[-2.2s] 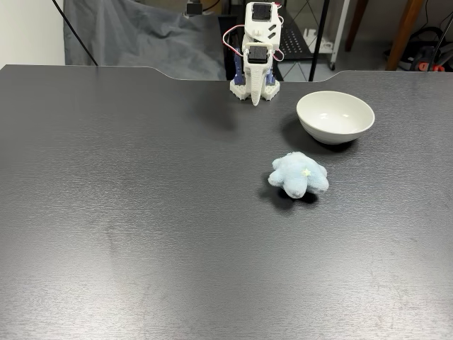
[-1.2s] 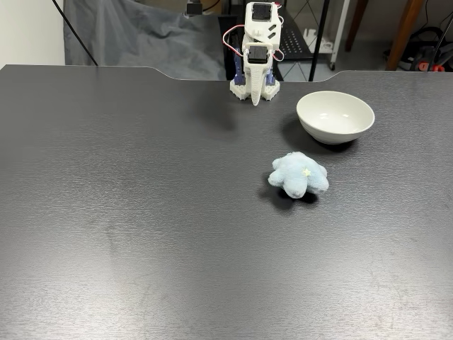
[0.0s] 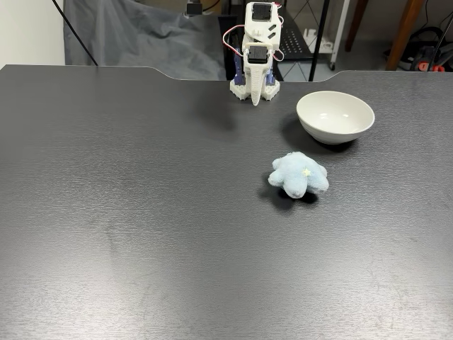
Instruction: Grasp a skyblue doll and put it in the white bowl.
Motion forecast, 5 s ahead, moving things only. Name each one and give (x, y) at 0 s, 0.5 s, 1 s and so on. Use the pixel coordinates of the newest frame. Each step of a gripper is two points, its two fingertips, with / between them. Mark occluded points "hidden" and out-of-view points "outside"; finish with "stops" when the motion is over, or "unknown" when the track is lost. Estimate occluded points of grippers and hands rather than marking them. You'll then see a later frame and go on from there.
gripper: (254, 106)/(254, 106) (254, 106)/(254, 106) (256, 111)/(256, 111) (258, 103)/(258, 103) (264, 39)/(264, 39) (223, 88)/(223, 88) (227, 114)/(227, 114) (289, 117)/(289, 117) (295, 116)/(295, 116) (293, 118)/(343, 130) (288, 134)/(340, 158)

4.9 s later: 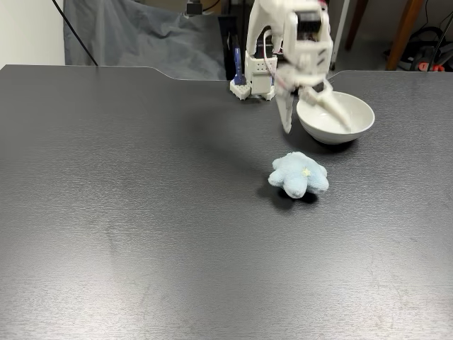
sky-blue plush doll: (298, 174) (298, 174) (298, 174) (297, 175) (297, 175) (303, 156) (310, 132) (316, 108) (324, 86) (331, 65) (344, 56)
gripper: (291, 126)/(345, 146) (280, 145)/(330, 170) (273, 156)/(318, 186) (272, 160)/(315, 192) (272, 160)/(315, 192) (272, 167)/(289, 180) (268, 170)/(276, 176) (291, 125)/(300, 129) (327, 86)/(339, 87) (320, 79)/(331, 80) (334, 72)/(345, 72)

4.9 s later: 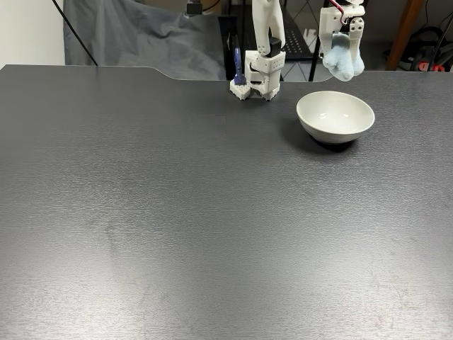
sky-blue plush doll: (343, 58) (348, 45) (355, 52) (357, 61) (359, 70) (362, 79) (351, 94) (339, 109) (331, 120) stops
gripper: (333, 72)/(345, 72) (339, 61)/(351, 59) (346, 68)/(357, 67) (347, 68)/(359, 66) (360, 68)/(372, 65) (353, 94)/(365, 93) (331, 107)/(342, 108) (331, 103)/(380, 108) (263, 118)/(293, 136) (256, 99)/(257, 99) (259, 90)/(259, 90)

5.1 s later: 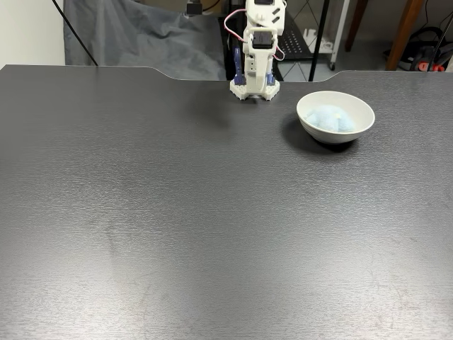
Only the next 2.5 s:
gripper: (259, 93)/(259, 93) (258, 106)/(258, 106) stops

